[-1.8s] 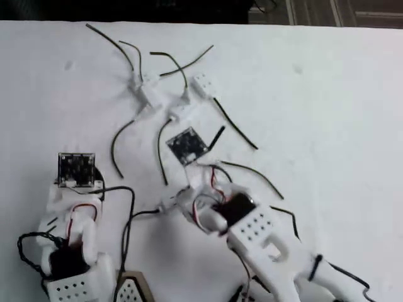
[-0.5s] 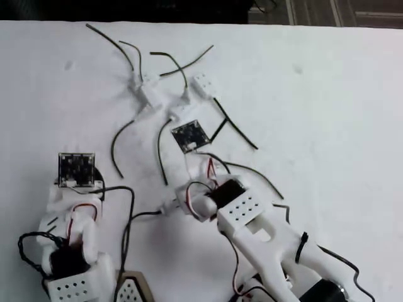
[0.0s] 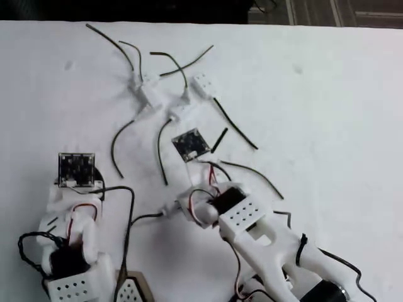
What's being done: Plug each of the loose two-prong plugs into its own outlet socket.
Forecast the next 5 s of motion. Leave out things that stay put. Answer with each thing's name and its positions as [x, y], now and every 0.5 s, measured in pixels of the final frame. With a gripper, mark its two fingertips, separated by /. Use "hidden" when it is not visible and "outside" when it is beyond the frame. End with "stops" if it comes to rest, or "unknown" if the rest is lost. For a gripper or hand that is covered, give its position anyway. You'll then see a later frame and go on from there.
white outlet socket with curved cord: [175, 206] [172, 209] [170, 208] [162, 181] [152, 149] [162, 143] stops
white plug with straight cord: [186, 196] [184, 199] [180, 198] [170, 171] [159, 138] [171, 131] stops
right gripper: [182, 192]/[192, 199] [179, 195]/[189, 202] [175, 194]/[185, 201] [166, 167]/[176, 174] [155, 135]/[165, 141] [178, 120]/[193, 122] [201, 105]/[216, 102] [205, 109]/[215, 106] [200, 134]/[209, 131] [195, 159]/[203, 156] [190, 183]/[197, 180]

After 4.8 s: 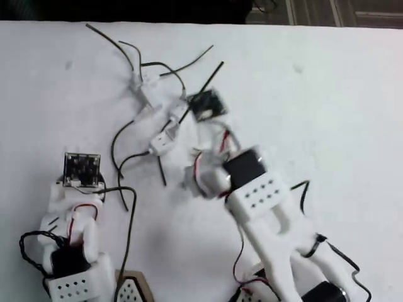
white outlet socket with straight cord: hidden hidden hidden [191, 197] [184, 183] [185, 175] [193, 178] [196, 181] stops
right gripper: [192, 174]/[199, 171] [187, 197]/[194, 194] [185, 208]/[192, 205] [186, 204]/[195, 201] [179, 191]/[188, 190] [178, 181]/[188, 183] [179, 184]/[196, 185] [192, 173]/[212, 178] [208, 156]/[227, 167] [213, 154]/[229, 165] [238, 149]/[243, 154]

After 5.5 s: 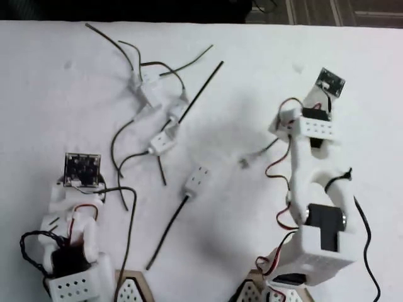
white plug with curved cord: [251, 159] [251, 169] [251, 180] [251, 190] [249, 190] [247, 190] [244, 192] [241, 194] [238, 195] [235, 197] [238, 192]
right gripper: [276, 137]/[281, 140] [265, 150]/[270, 152] [253, 163]/[259, 164] [242, 176]/[247, 176] [240, 182]/[246, 182] [239, 187]/[245, 186] [235, 187]/[241, 186] [232, 189]/[238, 188] [230, 192]/[237, 191] [228, 195]/[235, 193] [229, 186]/[236, 184]

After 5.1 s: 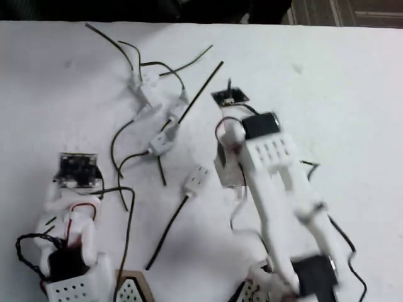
white plug with curved cord: [239, 190] [201, 181] [181, 194] [183, 195] [184, 198] hidden hidden hidden hidden hidden hidden
left gripper: [84, 168]/[95, 166] [89, 140]/[110, 139] [152, 166]/[167, 176] [134, 167]/[140, 169] [144, 168]/[149, 171] [169, 182]/[176, 187] [146, 174]/[150, 176] [106, 165]/[112, 167] [103, 169]/[110, 172] [106, 169]/[113, 172] [110, 167]/[121, 173]
right gripper: [229, 183]/[236, 182] [195, 192]/[205, 186] [178, 204]/[188, 196] [179, 205]/[189, 197] [179, 207]/[192, 197] [178, 205]/[189, 197] [183, 196]/[192, 189] [190, 181]/[198, 176] [194, 172]/[203, 169] [192, 172]/[201, 169] [221, 145]/[230, 143]

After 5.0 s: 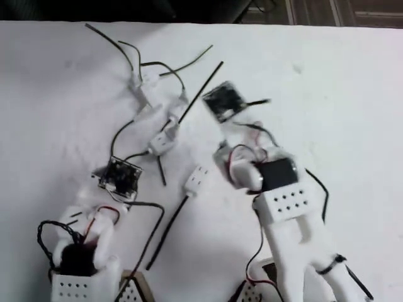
white outlet socket with straight cord: [197, 180] [197, 180] [195, 179] [193, 178] [191, 177] [186, 172] stops
left gripper: [110, 167]/[121, 173] [135, 172]/[153, 183] [153, 173]/[171, 185] [169, 172]/[186, 186] [185, 172]/[200, 186] [178, 167]/[189, 182] [157, 150]/[179, 162] [114, 154]/[138, 166] [96, 177]/[121, 189] [98, 181]/[123, 193] [98, 181]/[123, 194]
right gripper: [221, 145]/[230, 143] [255, 146]/[263, 145] [262, 146]/[270, 146] [261, 146]/[269, 146] [261, 145]/[269, 145] [261, 145]/[269, 145] [253, 150]/[261, 148] [221, 163]/[229, 160] [198, 168]/[207, 164] [190, 169]/[199, 165] [191, 167]/[199, 163]

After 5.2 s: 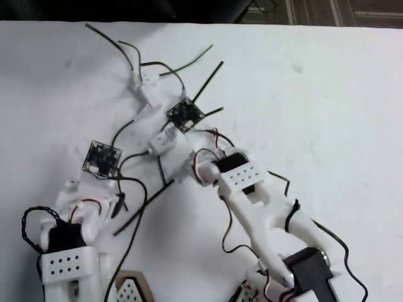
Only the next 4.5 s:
white outlet socket with straight cord: [187, 169] [188, 171] [188, 171] [197, 152] [205, 121] [204, 101] [204, 98] stops
left gripper: [98, 181]/[123, 194] [98, 181]/[124, 194] [98, 181]/[124, 194] [98, 181]/[124, 194] [98, 181]/[124, 194] [98, 181]/[124, 194] [100, 180]/[124, 193] [104, 177]/[125, 189] [108, 175]/[126, 184] [106, 169]/[121, 177]
right gripper: [191, 166]/[199, 162] [193, 169]/[201, 164] [192, 167]/[200, 163] [201, 148]/[209, 144] [208, 115]/[217, 111] [203, 88]/[214, 85] [204, 94]/[219, 91] [217, 132]/[231, 128] [230, 170]/[244, 166] [258, 191]/[269, 188]

